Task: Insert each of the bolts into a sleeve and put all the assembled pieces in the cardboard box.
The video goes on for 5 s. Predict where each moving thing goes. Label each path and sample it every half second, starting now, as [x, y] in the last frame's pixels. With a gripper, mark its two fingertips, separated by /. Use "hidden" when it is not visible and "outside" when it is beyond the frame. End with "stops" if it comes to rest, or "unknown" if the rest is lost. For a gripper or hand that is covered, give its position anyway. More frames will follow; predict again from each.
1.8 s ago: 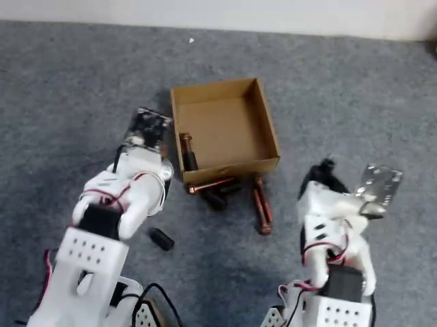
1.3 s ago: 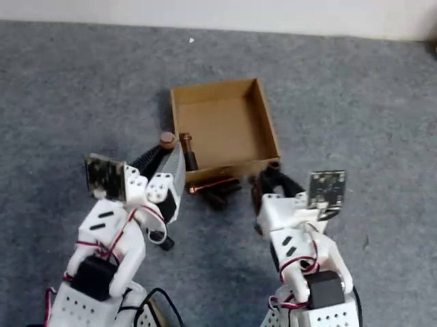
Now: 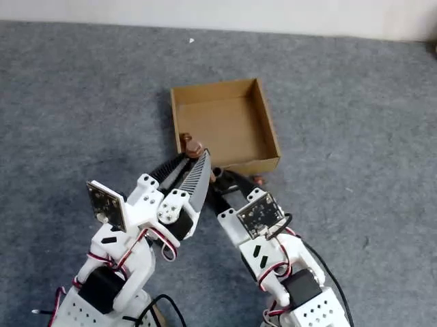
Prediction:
copper bolt: [203, 161] [202, 158] [203, 159] [207, 166] [210, 173] [217, 182] [234, 183] [247, 191] [241, 171] [218, 140] [211, 140]
black sleeve: [221, 177] [221, 177] [221, 177] [219, 179] [217, 183] [221, 183] [234, 183] [247, 192] [241, 171] [217, 139] [212, 137]
left gripper: [187, 154]/[207, 149] [185, 151]/[206, 146] [187, 152]/[207, 147] [191, 157]/[211, 153] [194, 163]/[213, 162] [193, 172]/[216, 177] [168, 174]/[199, 181] [116, 175]/[128, 186] [106, 178]/[118, 187] stops
right gripper: [210, 184]/[227, 172] [210, 184]/[227, 172] [210, 184]/[227, 172] [210, 187]/[225, 174] [209, 189]/[223, 175] [212, 187]/[227, 174] [224, 182]/[242, 171] [239, 193]/[255, 185] [233, 172]/[250, 168] [210, 144]/[226, 138] [205, 151]/[221, 143]

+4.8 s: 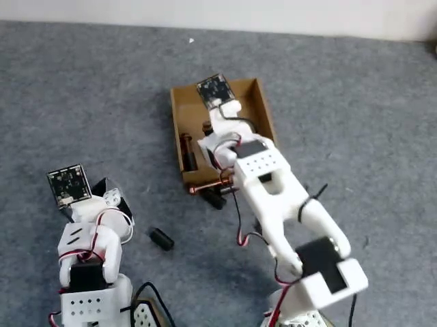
copper bolt: [212, 138] [208, 142] [204, 147] [200, 150] stops
black sleeve: [212, 137] hidden hidden hidden hidden [200, 151] stops
black sleeve: [214, 200] hidden hidden hidden hidden hidden [311, 177] [345, 180] [369, 181] [377, 185] [379, 186]
left gripper: [106, 178]/[118, 187] [106, 178]/[118, 187] [106, 178]/[118, 187] [106, 178]/[118, 187] [106, 178]/[118, 187] [106, 177]/[119, 186] [100, 176]/[122, 189] [126, 175]/[150, 193] [180, 186]/[191, 203] [234, 196]/[239, 216] [255, 196]/[259, 219]
right gripper: [205, 143]/[221, 136] [204, 162]/[221, 154] [203, 181]/[222, 171] [203, 196]/[222, 186] [207, 200]/[222, 191] [225, 189]/[239, 183] [277, 181]/[292, 179] [335, 179]/[352, 185] [357, 178]/[375, 187] [365, 181]/[383, 191] [367, 182]/[384, 192]

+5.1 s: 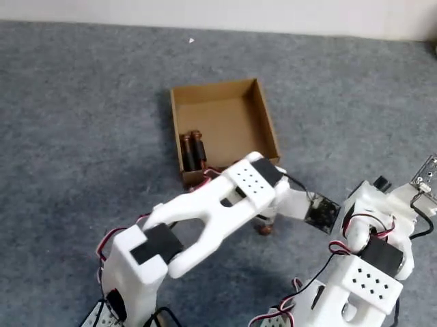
black sleeve: [379, 186] [379, 186] [379, 186] [379, 186] [379, 186] [379, 186] [379, 186] [379, 186] [349, 184] [312, 183] [272, 179]
copper bolt: [262, 212] [261, 212] [260, 212] [263, 212] [268, 210] [266, 208] [255, 208] [245, 208] [217, 183] [184, 151] [170, 147]
left gripper: [258, 196]/[262, 219] [256, 201]/[263, 219] [254, 206]/[265, 218] [256, 209]/[269, 217] [260, 209]/[274, 214] [259, 208]/[272, 213] [248, 206]/[261, 211] [238, 205]/[251, 210] [210, 180]/[223, 184] [178, 149]/[191, 153] [162, 144]/[177, 144]
right gripper: [367, 182]/[384, 192] [367, 182]/[384, 192] [367, 182]/[384, 192] [367, 182]/[384, 192] [367, 182]/[384, 192] [367, 182]/[384, 192] [367, 182]/[384, 192] [367, 182]/[384, 192] [338, 184]/[356, 189] [302, 186]/[320, 186] [262, 184]/[281, 183]

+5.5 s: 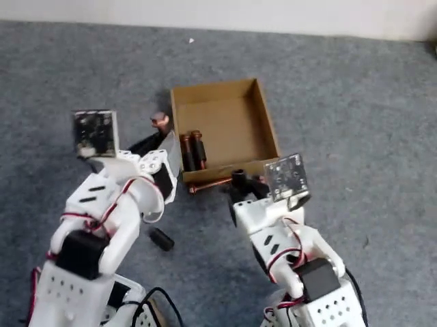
black sleeve: [240, 180] [216, 178] [217, 170] [217, 168] [214, 174] [213, 175] [215, 176] [221, 176] [238, 171] [242, 178] [234, 151]
copper bolt: [167, 134] [163, 125] [187, 142] [197, 144] [200, 143] [203, 152] [211, 167] [222, 178] [239, 172] [243, 178] [234, 153]
left gripper: [159, 133]/[173, 130] [152, 119]/[167, 115] [177, 135]/[191, 132] [188, 136]/[202, 133] [191, 135]/[205, 133] [193, 143]/[208, 140] [195, 156]/[219, 163] [187, 166]/[220, 180] [142, 163]/[174, 168] [100, 178]/[128, 183] [92, 182]/[118, 187]
right gripper: [230, 185]/[248, 180] [207, 185]/[224, 175] [207, 177]/[224, 165] [206, 175]/[223, 162] [203, 183]/[219, 166] [203, 184]/[218, 166] [206, 181]/[222, 166] [212, 175]/[230, 165] [229, 167]/[248, 162] [233, 177]/[251, 171] [224, 154]/[242, 148]

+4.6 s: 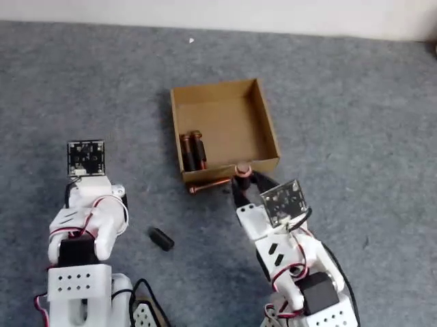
black sleeve: [243, 179] [231, 144] [215, 130] [212, 135] [209, 139] hidden [210, 138] stops
copper bolt: [244, 179] [232, 146] [218, 136] [215, 141] [213, 145] hidden [214, 143] stops
right gripper: [234, 179]/[252, 172] [221, 148]/[240, 142] [208, 135]/[224, 129] [207, 140]/[222, 133] [205, 145]/[219, 137] [209, 154]/[226, 146] [215, 163]/[234, 157] [216, 168]/[235, 162] [216, 178]/[235, 170] [215, 191]/[236, 181] [221, 192]/[237, 183]

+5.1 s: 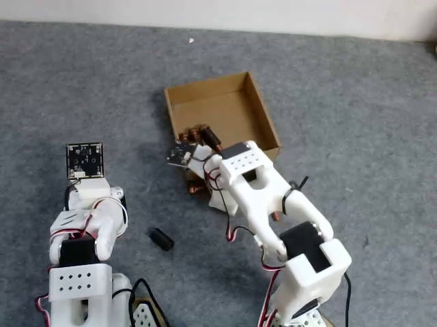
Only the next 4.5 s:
copper bolt: [268, 198] hidden [268, 198] [268, 198] [269, 198] [269, 198] [269, 198] [259, 196] [248, 194] [240, 192]
black sleeve: hidden hidden [305, 193] [328, 196] [333, 195] [338, 195] [342, 194] [339, 194] [336, 195] [334, 195]
left gripper: [92, 183]/[118, 187] [93, 184]/[119, 189] [118, 177]/[143, 185] [171, 172]/[191, 178] [199, 177]/[218, 181] [228, 181]/[244, 184] [257, 186]/[270, 187] [248, 184]/[262, 185] [240, 182]/[254, 183] [234, 181]/[247, 182]
right gripper: [223, 193]/[237, 183] [246, 189]/[262, 183] [296, 196]/[313, 194] [319, 196]/[336, 198] [323, 195]/[341, 198] [328, 195]/[345, 198] [332, 194]/[350, 198] [329, 195]/[347, 198] [326, 195]/[344, 198] [324, 196]/[341, 198]

